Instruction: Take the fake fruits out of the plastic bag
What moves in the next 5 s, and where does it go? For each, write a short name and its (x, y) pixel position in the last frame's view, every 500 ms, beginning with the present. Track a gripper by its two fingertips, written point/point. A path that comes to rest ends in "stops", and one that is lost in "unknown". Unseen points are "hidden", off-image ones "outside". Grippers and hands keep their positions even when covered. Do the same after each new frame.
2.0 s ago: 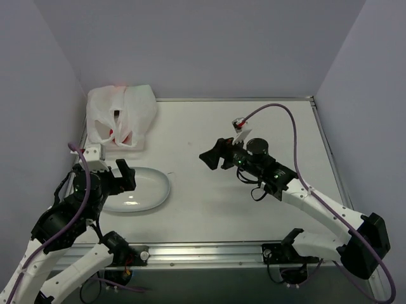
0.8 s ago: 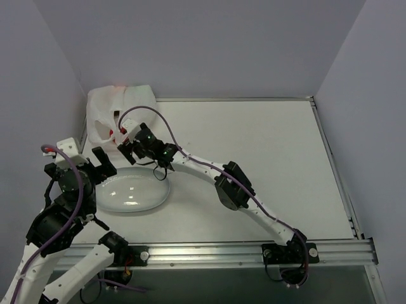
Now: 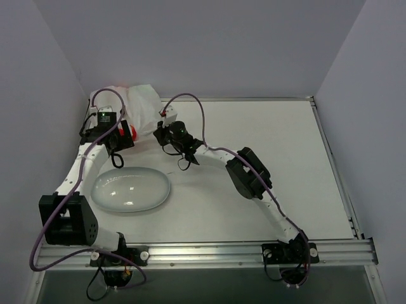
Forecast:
white plastic bag: (126, 115) (126, 115) (126, 115) (124, 121) (125, 125) (127, 132) (131, 133) (133, 133) (137, 137) stops
red apple: (127, 133) hidden (126, 129) (127, 145) (125, 154) (126, 157) (128, 156) (128, 157) (129, 158) (129, 160) (128, 157)
robot's left gripper: (110, 149)/(131, 143) (121, 138)/(142, 138) (121, 131)/(121, 131) (85, 65)/(85, 65) (92, 62)/(92, 62) (101, 110)/(102, 110) (77, 115)/(88, 107) (127, 124)/(127, 124) (104, 147)/(104, 147) (110, 158)/(110, 158) (113, 145)/(113, 145)
robot's right gripper: (152, 134)/(152, 134) (151, 134)/(151, 134) (152, 135)/(152, 135) (134, 112)/(134, 112) (136, 105)/(136, 105) (159, 143)/(159, 143) (161, 144)/(161, 144) (162, 147)/(162, 147) (168, 152)/(168, 152) (174, 155)/(177, 155) (155, 136)/(164, 132)

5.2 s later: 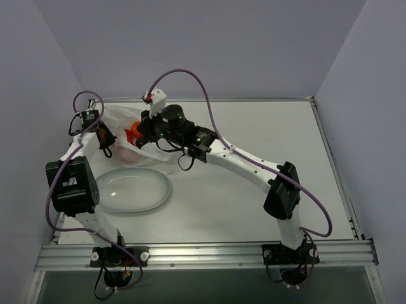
white plastic bag: (138, 136) (141, 136) (142, 137) (142, 137) (142, 136) (141, 137) (140, 137) (145, 135) (147, 138) stops
red apple: (128, 155) (128, 155) (127, 156) (127, 157) (127, 156) (127, 155) (127, 155) (132, 151) (138, 149) stops
robot's left gripper: (114, 139)/(114, 139) (113, 144)/(113, 144) (111, 147)/(114, 145) (107, 135)/(125, 128) (103, 119)/(126, 117) (102, 129)/(123, 127) (115, 140)/(115, 140) (129, 119)/(129, 119) (124, 143)/(125, 143) (106, 141)/(124, 131) (112, 152)/(122, 147)
robot's right gripper: (137, 129)/(137, 128) (153, 124)/(153, 124) (162, 131)/(162, 131) (158, 127)/(158, 127) (157, 126)/(157, 126) (146, 141)/(157, 135) (151, 140)/(164, 136) (164, 148)/(164, 148) (170, 146)/(170, 146) (169, 150)/(171, 149) (164, 149)/(177, 144)

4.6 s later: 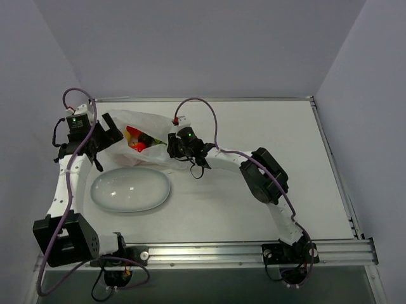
red apple: (138, 148) (137, 148) (137, 148) (133, 150) (131, 149) (132, 147) (132, 148) (132, 148) (134, 144) (134, 143) (136, 140)
robot's left gripper: (104, 143)/(123, 133) (126, 149)/(129, 148) (136, 129)/(137, 129) (126, 118)/(127, 118) (125, 130)/(135, 127) (133, 137)/(144, 134) (127, 149)/(142, 145) (127, 151)/(143, 147) (128, 146)/(144, 141) (129, 143)/(144, 137) (131, 140)/(147, 134)
robot's right gripper: (168, 150)/(173, 149) (164, 146)/(177, 141) (163, 135)/(164, 134) (149, 126)/(150, 126) (158, 113)/(159, 113) (159, 121)/(170, 117) (150, 145)/(157, 141) (162, 156)/(175, 152) (160, 158)/(173, 153) stops

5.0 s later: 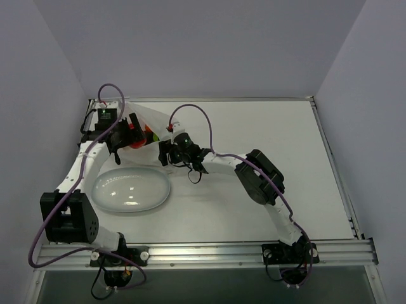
red apple: (136, 139) (130, 171) (123, 190) (115, 189) (110, 188) (112, 189) (113, 189) stops
dark purple round fruit: (147, 137) (146, 137) (146, 137) (146, 137) (146, 137) (146, 137) (146, 137) (144, 134) (142, 140) (143, 174) (139, 188)
robot's left gripper: (132, 141)/(147, 135) (123, 175)/(139, 168) (118, 197)/(136, 184) (116, 168)/(132, 157) (141, 141)/(155, 135) (142, 137)/(155, 133) (145, 135)/(155, 132) (142, 129)/(152, 126) (141, 133)/(151, 130) (141, 167)/(151, 164) (137, 186)/(148, 182)
robot's right gripper: (159, 158)/(172, 153) (160, 151)/(175, 146) (162, 145)/(178, 140) (165, 146)/(182, 142) (168, 145)/(181, 141) (168, 143)/(181, 139) (166, 144)/(182, 139) (165, 151)/(179, 147) (158, 150)/(171, 145) (169, 137)/(169, 137) (169, 128)/(169, 128)

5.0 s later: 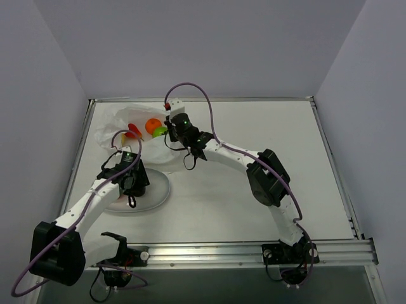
small green watermelon: (161, 134) (162, 133) (162, 132) (160, 130) (157, 125) (148, 128) (152, 168) (151, 181) stops
robot's left gripper: (136, 187)/(148, 182) (137, 152)/(154, 145) (156, 133)/(170, 130) (158, 131)/(174, 129) (158, 130)/(173, 129) (143, 118)/(159, 116) (145, 166)/(161, 161) (146, 179)/(164, 174) (151, 135)/(164, 131) (150, 132)/(164, 128) (150, 127)/(166, 124)
robot's right gripper: (169, 129)/(169, 129) (172, 136)/(172, 136) (172, 136)/(172, 136) (171, 135)/(171, 135) (171, 135)/(171, 135) (171, 133)/(171, 133) (171, 134)/(171, 134) (171, 134)/(171, 134) (171, 134)/(171, 134) (169, 136)/(169, 136) (170, 139)/(170, 139)

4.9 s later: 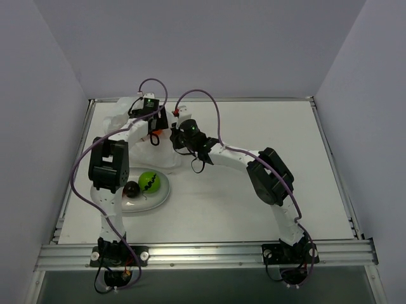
dark purple round fruit: (131, 189) (131, 189) (131, 189) hidden hidden hidden (133, 179) stops
orange: (155, 128) (152, 123) (148, 127) (144, 176) (142, 200) (137, 199) (133, 198) stops
robot's left gripper: (150, 127)/(166, 124) (152, 125)/(165, 122) (146, 126)/(161, 122) (137, 173)/(153, 170) (137, 204)/(153, 198) (130, 201)/(150, 193) (139, 160)/(151, 155) (149, 134)/(153, 133) (132, 128)/(145, 123) (134, 126)/(143, 123) (136, 118)/(147, 114)

